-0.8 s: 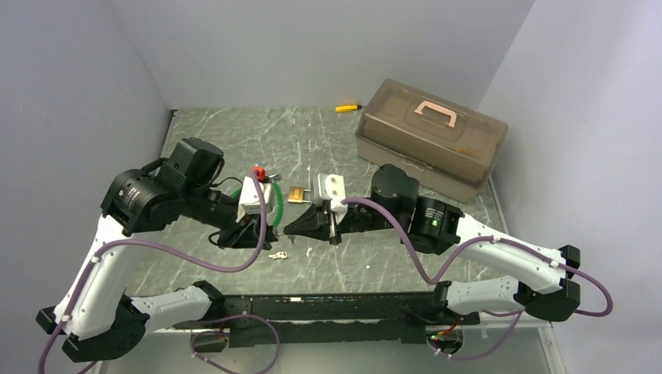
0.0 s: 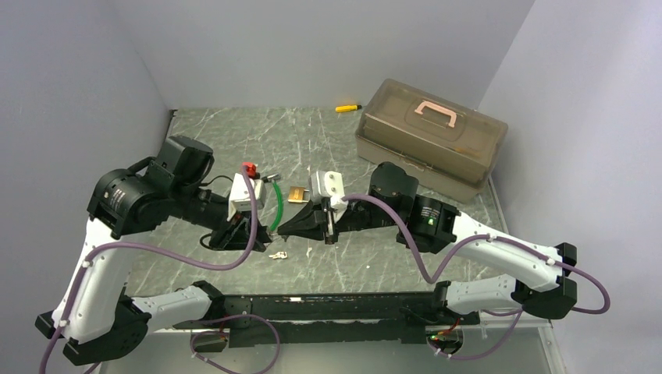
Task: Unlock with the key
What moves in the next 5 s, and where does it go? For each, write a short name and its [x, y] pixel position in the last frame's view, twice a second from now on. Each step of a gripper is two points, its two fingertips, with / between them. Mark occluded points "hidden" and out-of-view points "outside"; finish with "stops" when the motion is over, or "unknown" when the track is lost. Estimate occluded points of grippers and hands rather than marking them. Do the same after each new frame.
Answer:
robot's left gripper: [268, 242]/[267, 248] [268, 241]/[267, 248] [267, 245]/[265, 253] [265, 258]/[261, 266] [265, 262]/[262, 270] [274, 249]/[272, 257] [271, 253]/[269, 261] [274, 245]/[272, 253] [283, 227]/[283, 235] [284, 222]/[284, 231] [283, 222]/[283, 230]
robot's right gripper: [275, 231]/[275, 231] [269, 228]/[269, 228] [275, 224]/[275, 224] [302, 228]/[302, 228] [297, 229]/[297, 229] [294, 232]/[294, 232] [299, 229]/[299, 229] [299, 229]/[299, 229] [294, 227]/[294, 227] [288, 224]/[288, 224] [285, 221]/[285, 221]

